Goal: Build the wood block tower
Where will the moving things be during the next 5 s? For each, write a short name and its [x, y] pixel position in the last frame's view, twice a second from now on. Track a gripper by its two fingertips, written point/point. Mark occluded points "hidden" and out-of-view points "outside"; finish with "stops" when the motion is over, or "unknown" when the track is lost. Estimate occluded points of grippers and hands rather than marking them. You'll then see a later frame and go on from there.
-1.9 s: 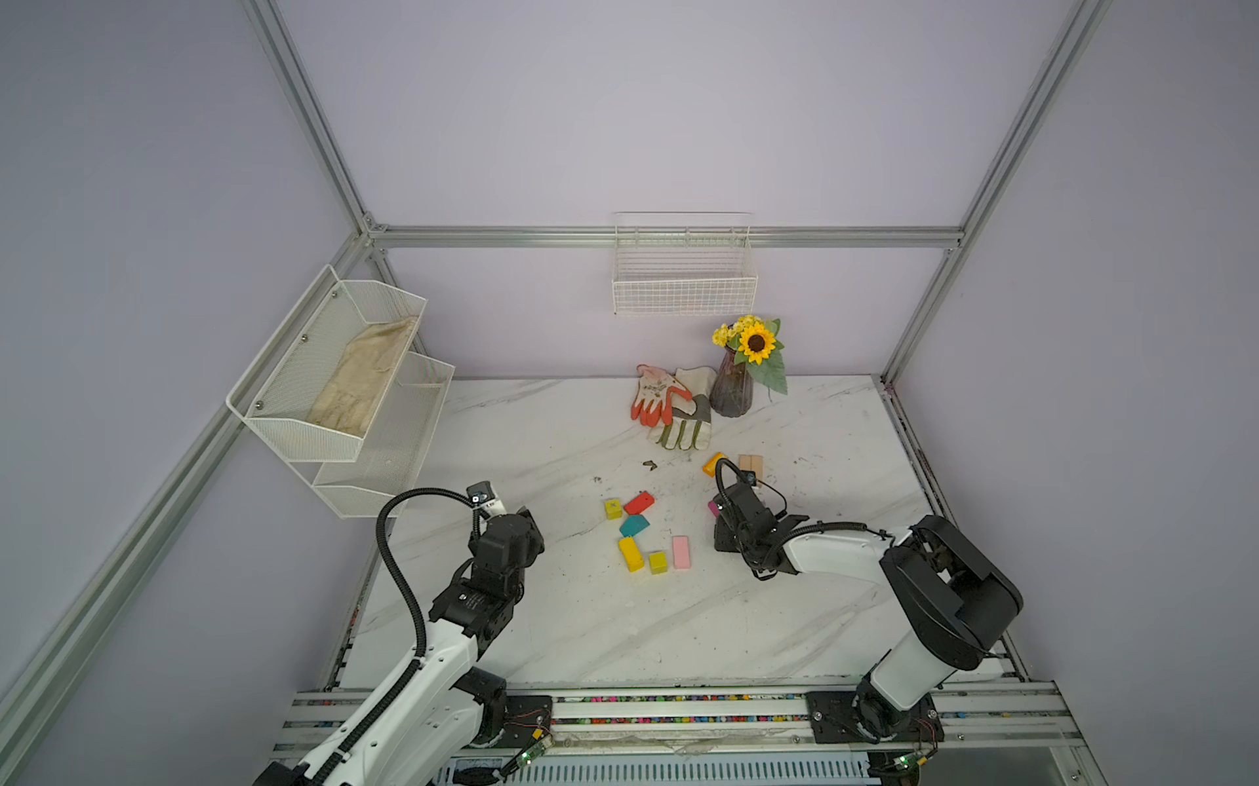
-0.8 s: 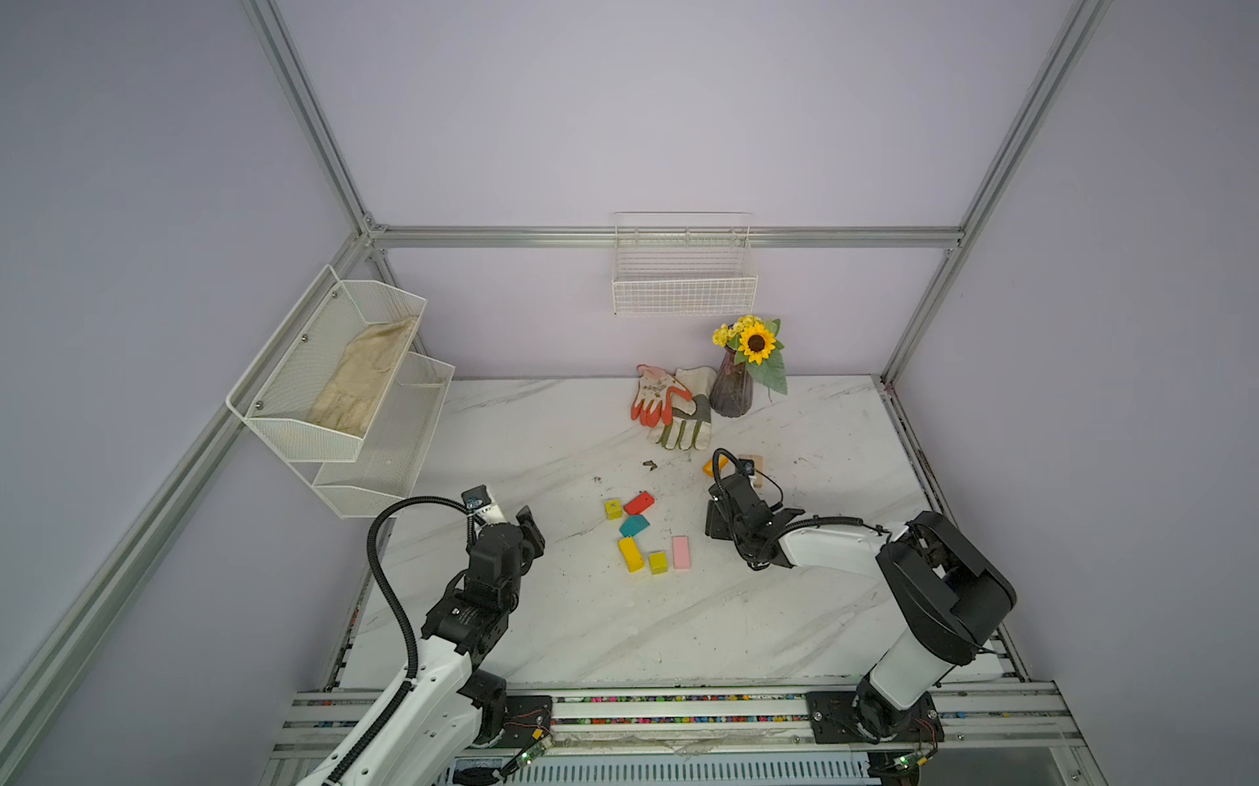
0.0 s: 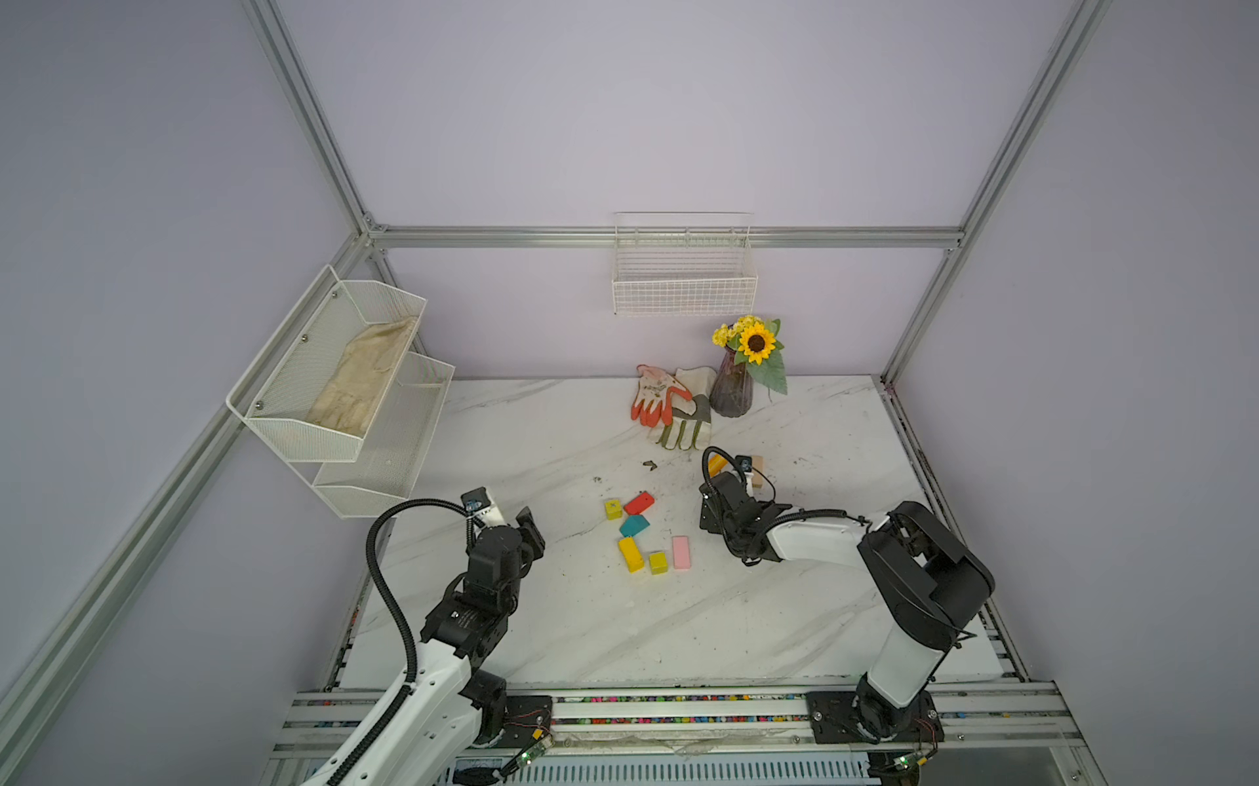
robot's left gripper: [497, 521]/[528, 510] [497, 521]/[528, 510] [497, 521]/[528, 510] [500, 524]/[531, 513] [497, 534]/[529, 522] [494, 540]/[527, 528] [497, 539]/[545, 523] [506, 526]/[555, 514] stops
robot's right gripper: [710, 505]/[750, 510] [708, 505]/[743, 509] [709, 505]/[737, 508] [711, 483]/[741, 486] [730, 420]/[760, 426] [746, 434]/[774, 440] [738, 454]/[765, 458] stops

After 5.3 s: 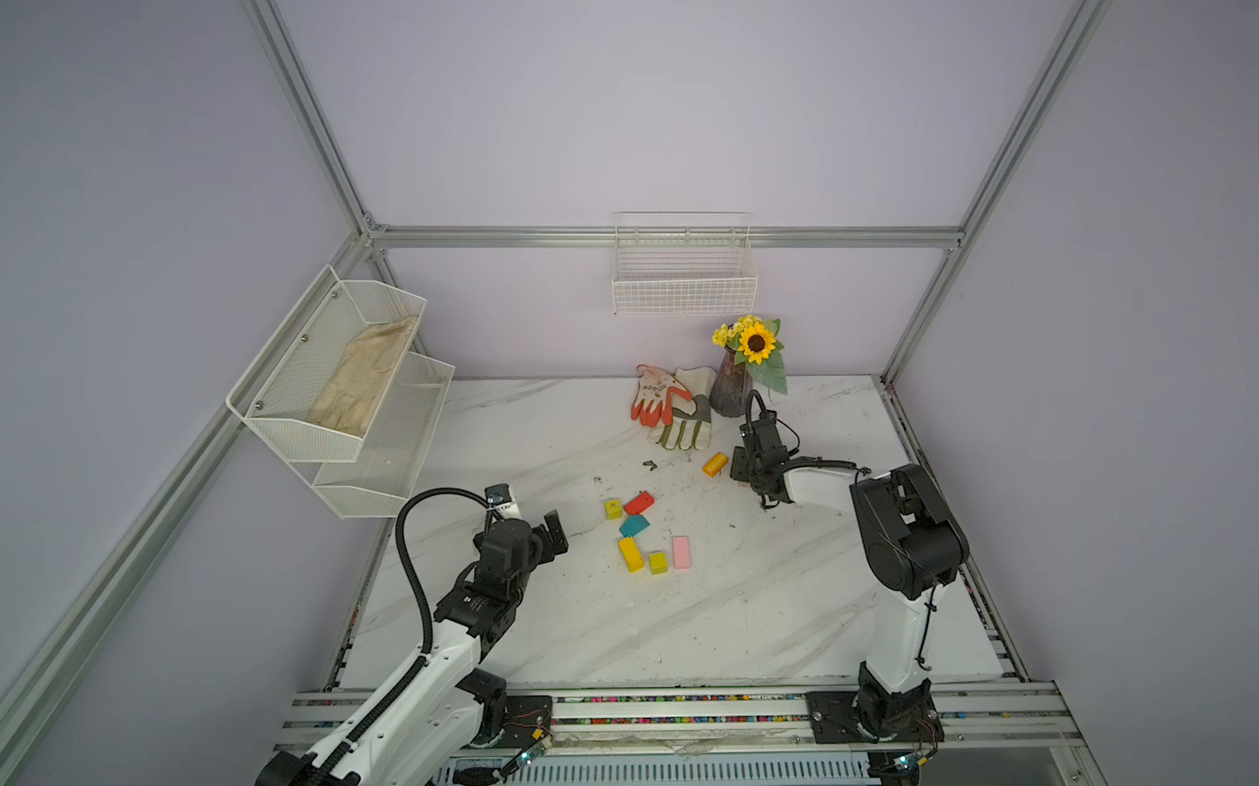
robot's left gripper: [506, 526]/[556, 514] [506, 526]/[556, 514] [506, 526]/[556, 514] [506, 526]/[556, 514] [506, 526]/[556, 514] [506, 526]/[556, 514] [506, 526]/[556, 514] [505, 524]/[555, 512] [505, 523]/[555, 511] [521, 519]/[569, 504] [528, 488]/[570, 473]
robot's right gripper: [739, 459]/[766, 463] [737, 457]/[768, 462] [744, 451]/[778, 456] [686, 440]/[721, 439] [678, 444]/[718, 443] [682, 454]/[722, 452] [682, 460]/[720, 457] [670, 477]/[705, 471] [675, 479]/[701, 475] [677, 478]/[702, 474] [683, 444]/[710, 445]

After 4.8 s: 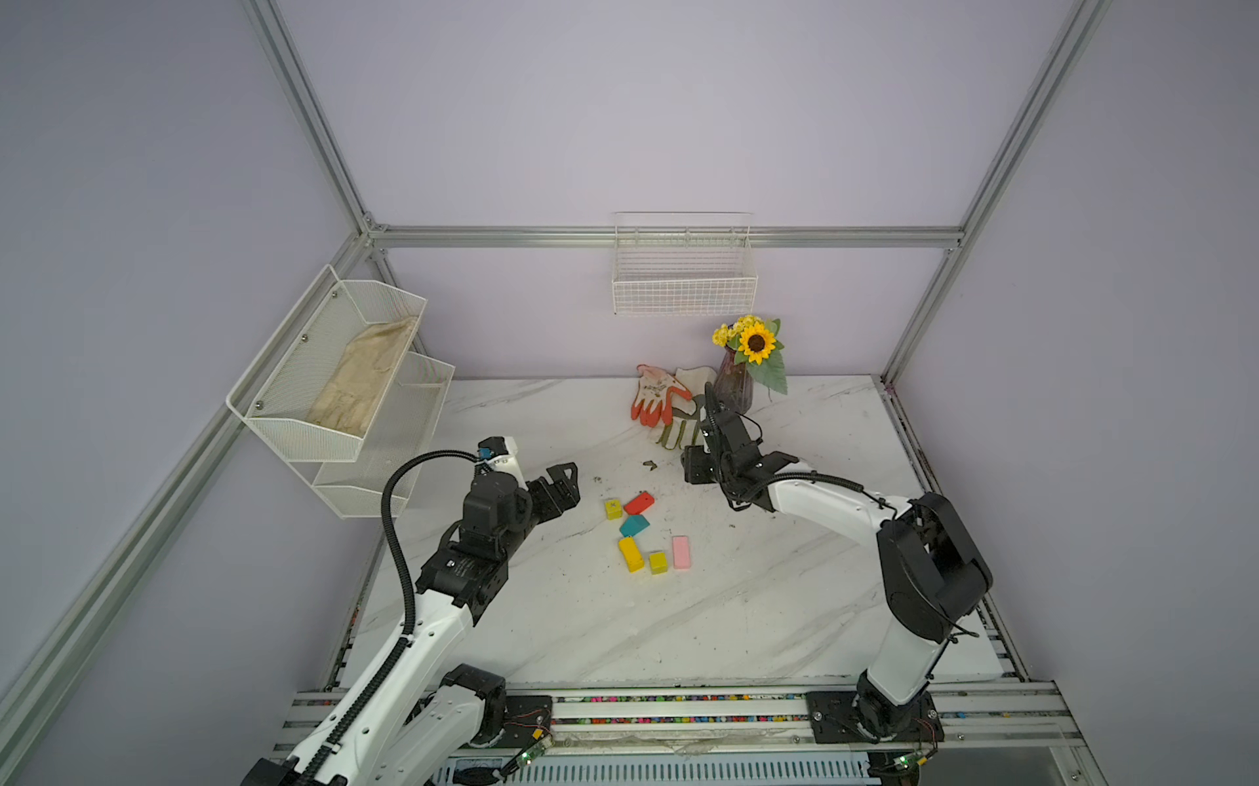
robot's left gripper: [533, 484]/[574, 467] [548, 502]/[587, 490] stops
robot's right gripper: [683, 458]/[709, 457] [715, 461]/[743, 462] [743, 472]/[770, 475] stops

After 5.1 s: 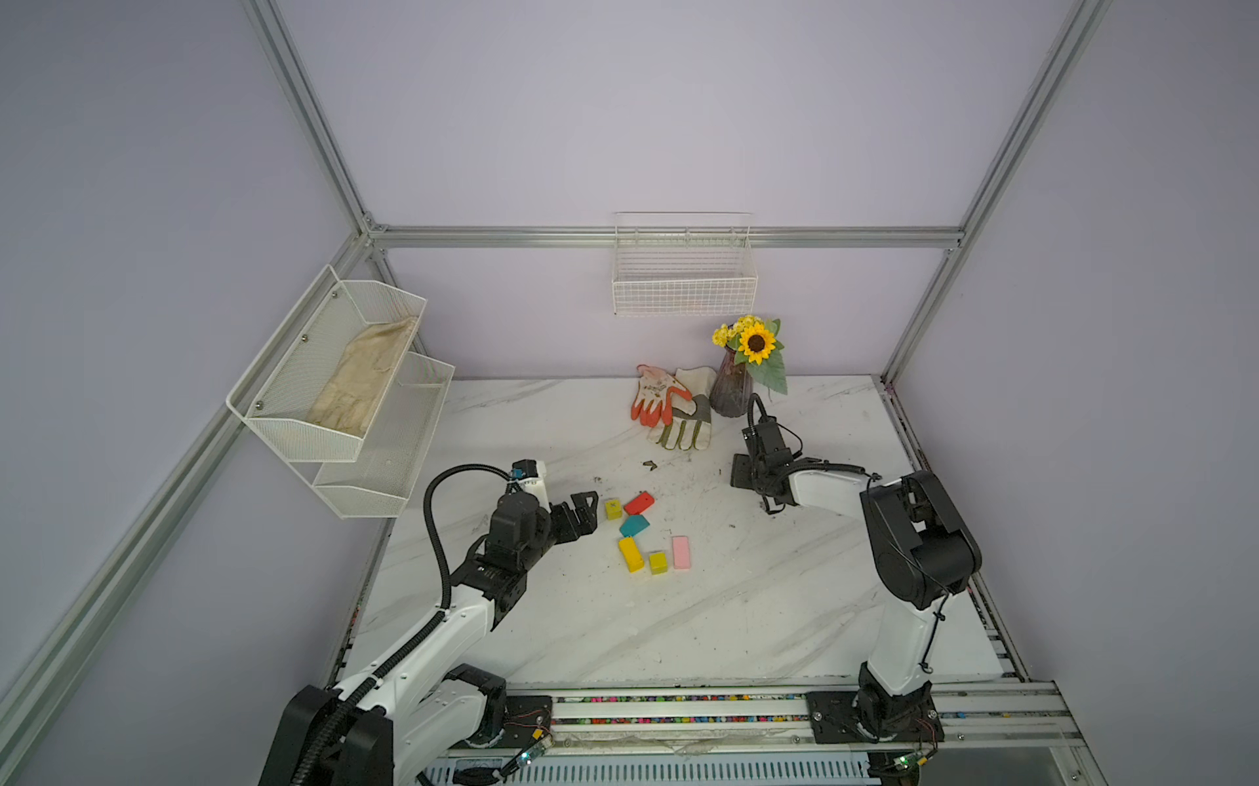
robot's left gripper: [554, 505]/[596, 496] [554, 505]/[596, 496] [555, 506]/[596, 497] [555, 506]/[596, 496] [556, 505]/[598, 497] [622, 512]/[665, 528] [656, 525]/[694, 555] [678, 538]/[711, 568] [690, 556]/[720, 589] [690, 568]/[715, 599] [691, 575]/[711, 601]
robot's right gripper: [738, 468]/[766, 472] [740, 468]/[768, 472] [736, 467]/[767, 472] [746, 450]/[783, 457] [740, 442]/[772, 443] [737, 444]/[766, 443] [758, 438]/[789, 440] stops

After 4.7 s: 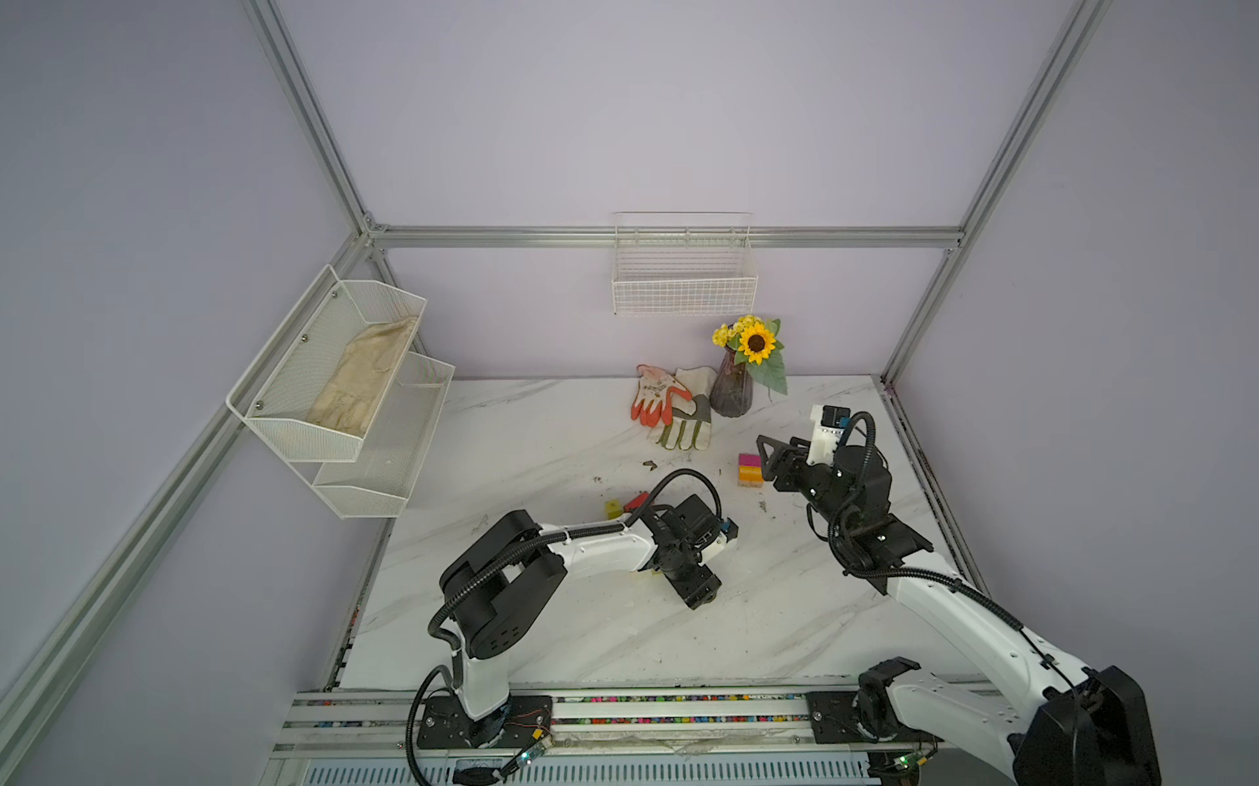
light pink block: hidden hidden hidden hidden hidden [689, 546] [692, 509] [697, 462] [712, 438] [733, 460] [738, 472]
robot's left gripper: [690, 572]/[712, 600] [692, 577]/[712, 605] [690, 577]/[710, 607] [691, 572]/[712, 603] [694, 573]/[711, 598] [684, 546]/[703, 571] [651, 479]/[679, 497] [659, 428]/[685, 450] [701, 425]/[717, 449] [734, 441]/[737, 468] [741, 452]/[736, 478]
robot's right gripper: [759, 438]/[790, 440] [759, 439]/[790, 440] [759, 439]/[790, 440] [759, 439]/[790, 440] [760, 439]/[791, 440] [773, 436]/[801, 441] [779, 437]/[805, 442] [782, 439]/[808, 444] [818, 440]/[835, 448] [831, 451]/[848, 461] [830, 445]/[846, 455]

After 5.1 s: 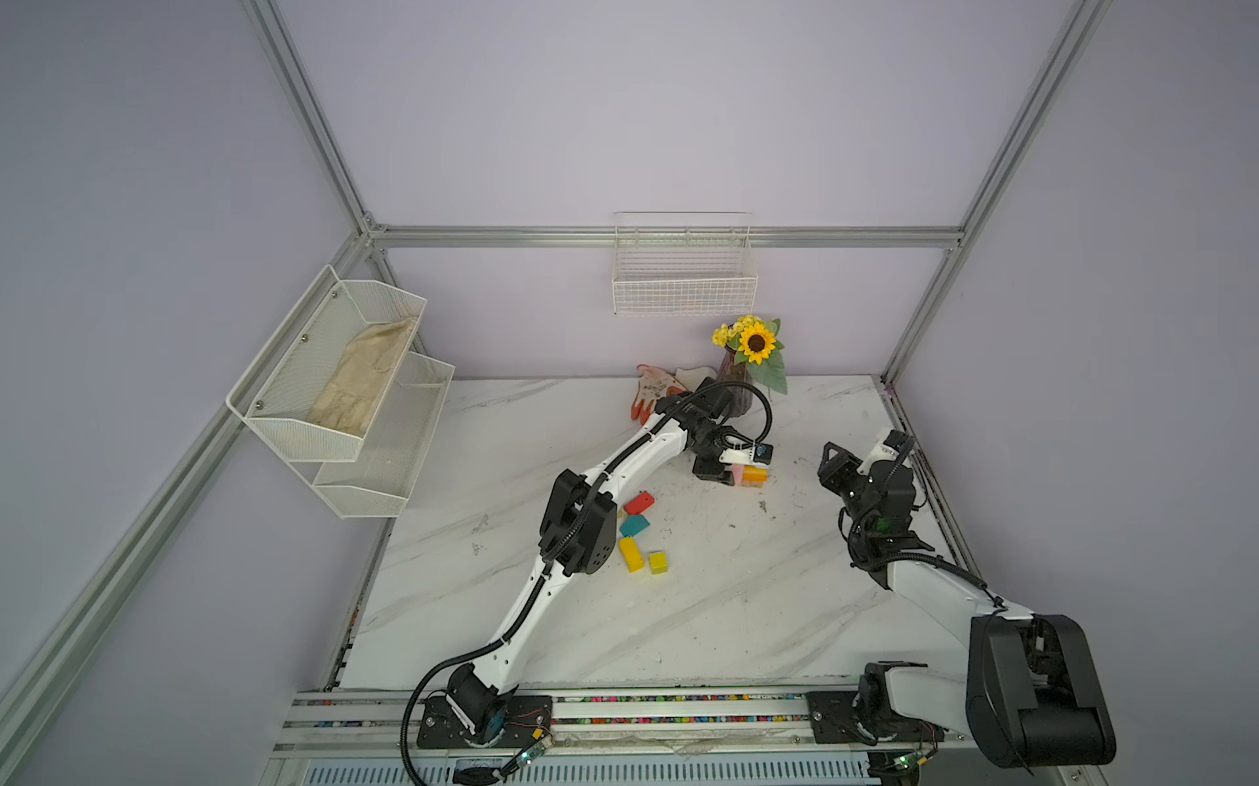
light pink block: [738, 474] [744, 491] [734, 501] hidden hidden [720, 517] [720, 517] [720, 517] [720, 517] hidden hidden
robot's left gripper: [740, 456]/[735, 481] [739, 474]/[738, 501] [727, 489]/[732, 513] [719, 504]/[725, 527] [718, 498]/[728, 537] [696, 495]/[720, 543] [574, 493]/[621, 493] [556, 484]/[604, 479] stops
robot's right gripper: [828, 445]/[846, 455] [821, 444]/[839, 454] [820, 444]/[839, 454] [818, 445]/[839, 456] [818, 444]/[839, 456] [815, 444]/[838, 456] [751, 437]/[779, 443] [720, 487]/[746, 488] [704, 504]/[728, 502] [703, 516]/[724, 512] [708, 516]/[722, 513]

